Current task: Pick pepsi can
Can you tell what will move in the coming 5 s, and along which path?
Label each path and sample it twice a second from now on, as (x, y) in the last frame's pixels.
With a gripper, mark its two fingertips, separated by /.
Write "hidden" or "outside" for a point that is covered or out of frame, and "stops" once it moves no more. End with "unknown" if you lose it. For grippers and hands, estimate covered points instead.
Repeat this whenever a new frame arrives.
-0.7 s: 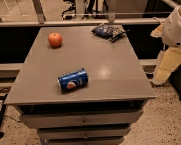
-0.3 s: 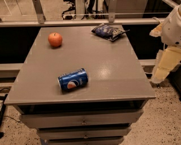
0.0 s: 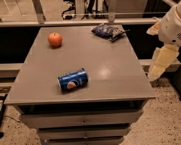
robot gripper: (151, 79)/(147, 32) (131, 69)/(130, 31) (114, 62)/(115, 27) (105, 60)/(110, 27) (90, 55)/(100, 26) (78, 49)/(90, 25) (75, 46)/(88, 25) (77, 49)/(84, 27) (79, 52)/(80, 30) (78, 65)/(72, 34) (78, 75)/(68, 40)

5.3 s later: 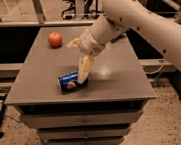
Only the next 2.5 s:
blue Pepsi can: (73, 80) (72, 79) (70, 78) (72, 74) (74, 69) (75, 66)
robot gripper: (80, 82)/(67, 46) (80, 84)/(68, 51) (76, 83)/(68, 57) (78, 79)/(72, 57) (80, 74)/(76, 56) (82, 71)/(79, 56)

